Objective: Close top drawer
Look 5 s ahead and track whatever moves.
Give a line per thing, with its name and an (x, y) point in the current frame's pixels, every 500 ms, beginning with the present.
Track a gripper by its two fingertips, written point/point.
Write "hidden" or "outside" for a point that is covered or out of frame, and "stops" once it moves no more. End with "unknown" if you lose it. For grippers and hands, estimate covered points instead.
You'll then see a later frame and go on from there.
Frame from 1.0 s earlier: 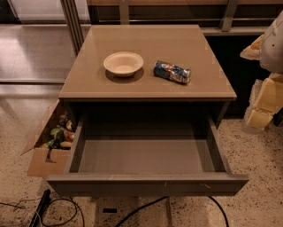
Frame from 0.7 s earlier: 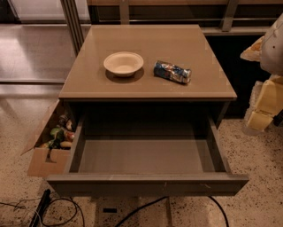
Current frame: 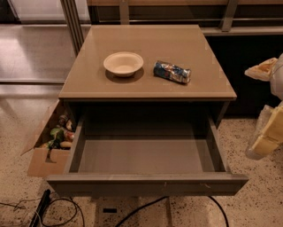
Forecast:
grey top drawer: (146, 154) (146, 154) (146, 154) (146, 154) (146, 154) (146, 154) (146, 154) (146, 154) (146, 154) (146, 150) (146, 140)
robot gripper with yellow fingers: (245, 73)/(249, 156) (229, 104)/(228, 182) (209, 143)/(207, 182) (195, 172)/(194, 179) (188, 178)/(187, 185) (181, 188)/(180, 194) (177, 194)/(176, 199) (177, 193)/(176, 199) (177, 192)/(176, 199) (180, 178)/(173, 215) (180, 165)/(169, 215)

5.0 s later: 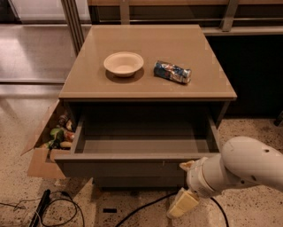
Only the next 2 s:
grey top drawer: (146, 140) (146, 129) (145, 125) (145, 122) (145, 113)
robot gripper with yellow fingers: (180, 165)/(169, 215) (172, 158)/(162, 190) (166, 158)/(161, 175) (167, 146)/(157, 184) (154, 127)/(146, 170)

